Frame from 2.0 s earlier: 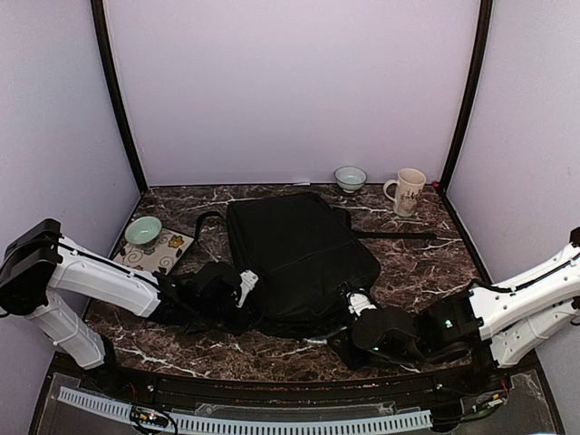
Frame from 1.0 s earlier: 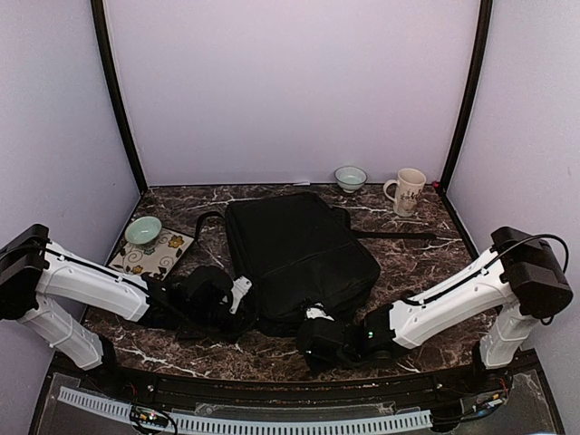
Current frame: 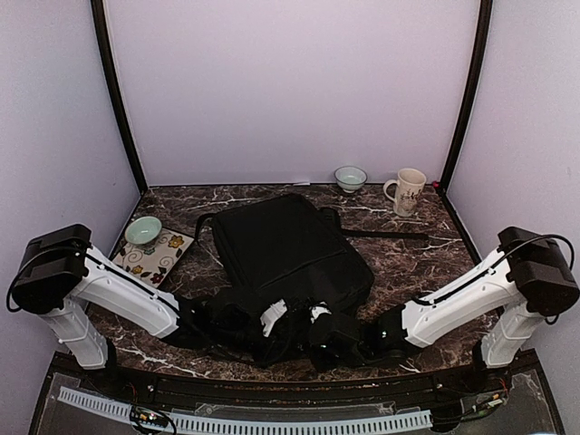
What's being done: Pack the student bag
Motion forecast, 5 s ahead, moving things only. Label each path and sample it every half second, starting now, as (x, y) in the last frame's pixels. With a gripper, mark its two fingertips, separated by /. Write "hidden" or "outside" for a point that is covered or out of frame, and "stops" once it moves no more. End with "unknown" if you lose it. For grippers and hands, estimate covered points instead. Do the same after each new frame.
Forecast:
left gripper: (295, 346)/(296, 337) (280, 347)/(270, 326) (260, 341)/(254, 323) (262, 335)/(261, 323) (285, 338)/(284, 325) (308, 341)/(307, 328) (320, 333)/(318, 324) (317, 323)/(316, 318) stops
right gripper: (300, 345)/(304, 339) (312, 350)/(317, 342) (314, 351)/(321, 343) (317, 348)/(324, 342) (323, 347)/(329, 341) (329, 345)/(334, 339) (330, 346)/(335, 340) (326, 353)/(338, 342) (310, 346)/(321, 338) (311, 343)/(319, 333) (313, 335)/(320, 328)

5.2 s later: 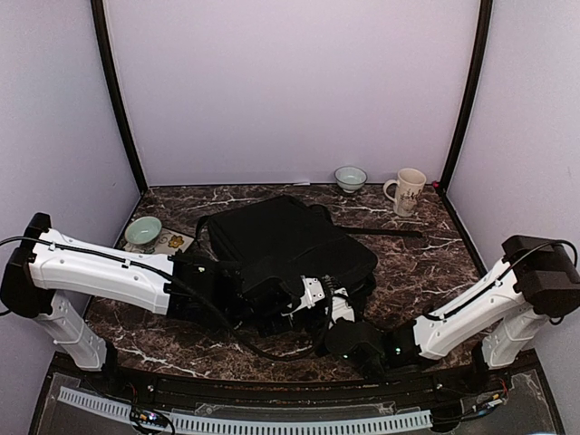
left gripper: (318, 319)/(317, 314) (317, 319)/(316, 314) (312, 321)/(311, 315) (304, 322)/(303, 317) (292, 323)/(291, 317) (286, 324)/(285, 319) (283, 330)/(282, 324) (280, 335)/(279, 330) (260, 333)/(259, 323) (268, 339)/(267, 330) (286, 335)/(286, 328)
right gripper: (314, 332)/(321, 325) (315, 333)/(321, 327) (316, 334)/(321, 328) (314, 334)/(319, 329) (308, 334)/(312, 330) (303, 335)/(306, 331) (317, 341)/(322, 337) (332, 346)/(337, 342) (286, 357)/(298, 350) (291, 350)/(301, 342) (321, 336)/(325, 330)

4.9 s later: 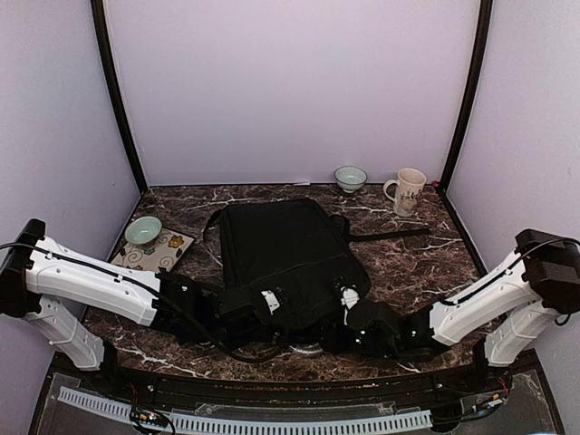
black backpack: (289, 266) (296, 257) (301, 257) stops
left gripper: (281, 337)/(280, 331) (310, 324)/(309, 318) (322, 319)/(321, 313) (326, 318)/(325, 313) stops
right gripper: (318, 337)/(322, 330) (334, 334)/(340, 329) (323, 345)/(334, 335) (323, 336)/(331, 325) (326, 331)/(332, 322) (332, 328)/(337, 321) (339, 328)/(344, 320) (330, 337)/(337, 326) (330, 332)/(335, 324) stops

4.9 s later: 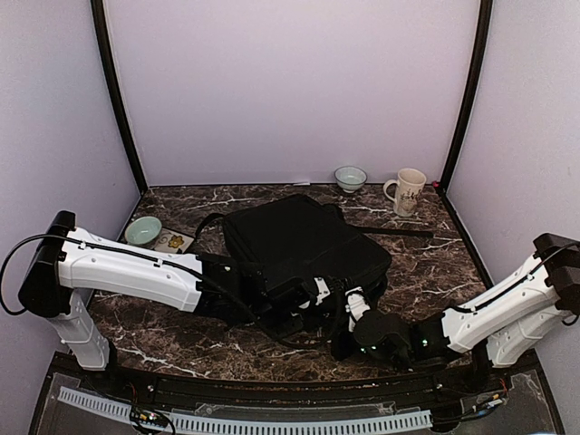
black backpack: (304, 258) (304, 258) (304, 260) (300, 263) (297, 266) stops
left gripper: (327, 319)/(326, 314) (325, 319)/(325, 312) (277, 331)/(265, 316) (269, 333)/(259, 325) (269, 331)/(260, 320) (271, 339)/(260, 322) (274, 351)/(259, 328) (278, 345)/(264, 327) (278, 338)/(271, 329) (273, 336)/(270, 330) (273, 336)/(270, 330)
right gripper: (330, 331)/(334, 324) (330, 331)/(334, 324) (325, 332)/(329, 326) (315, 333)/(319, 328) (303, 333)/(307, 327) (302, 333)/(306, 327) (305, 333)/(309, 327) (306, 333)/(309, 327) (314, 333)/(318, 328) (345, 333)/(349, 327) (332, 337)/(339, 331)

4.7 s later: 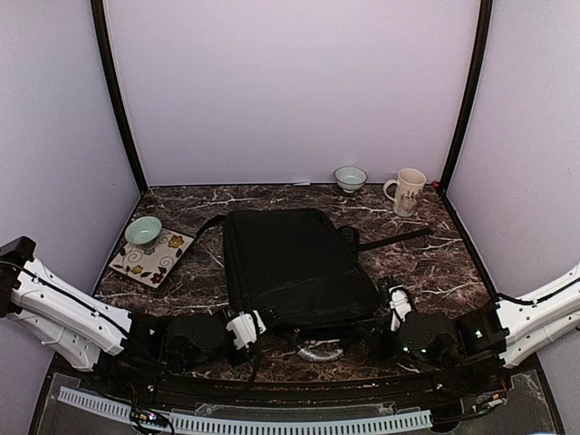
black backpack: (295, 270) (295, 271) (296, 271) (297, 270) (299, 270) (299, 270) (294, 271) (281, 272) (269, 274) (265, 278) (263, 281)
left gripper: (271, 336)/(268, 331) (274, 336)/(271, 330) (277, 335)/(275, 328) (282, 333)/(279, 326) (287, 333)/(284, 326) (288, 332)/(286, 326) (278, 331)/(275, 325) (251, 329)/(249, 323) (232, 330)/(230, 323) (267, 345)/(264, 336) (294, 356)/(292, 345)
right gripper: (359, 333)/(362, 327) (319, 340)/(328, 332) (297, 342)/(307, 334) (301, 338)/(309, 330) (304, 337)/(310, 330) (311, 336)/(316, 330) (325, 335)/(329, 330) (335, 335)/(340, 330) (343, 335)/(347, 330) (330, 340)/(334, 334) (320, 344)/(324, 337)

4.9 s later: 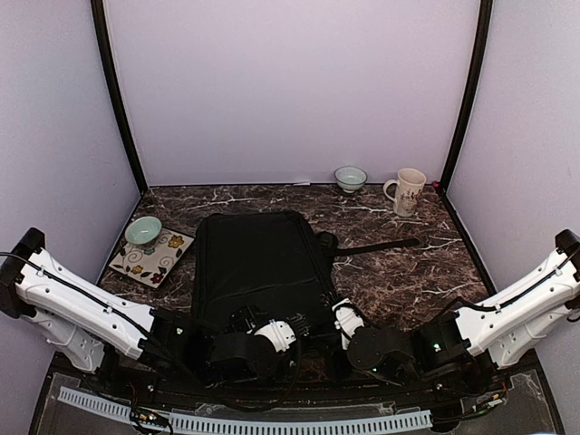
black backpack: (263, 281) (262, 282) (261, 284) (260, 284) (262, 284) (263, 285) (262, 285) (254, 289) (250, 290) stops
left gripper: (295, 357)/(292, 346) (294, 350)/(291, 342) (292, 343)/(290, 337) (288, 343)/(287, 335) (293, 351)/(293, 339) (309, 341)/(308, 333) (304, 341)/(303, 333) (271, 342)/(270, 332) (255, 332)/(254, 318) (223, 287)/(221, 273) (174, 250)/(172, 235)
right gripper: (319, 344)/(324, 337) (322, 342)/(327, 335) (324, 339)/(330, 333) (323, 335)/(329, 328) (324, 334)/(330, 327) (328, 335)/(333, 329) (335, 335)/(341, 327) (335, 316)/(340, 307) (341, 295)/(341, 281) (378, 248)/(380, 230) (417, 241)/(420, 222)

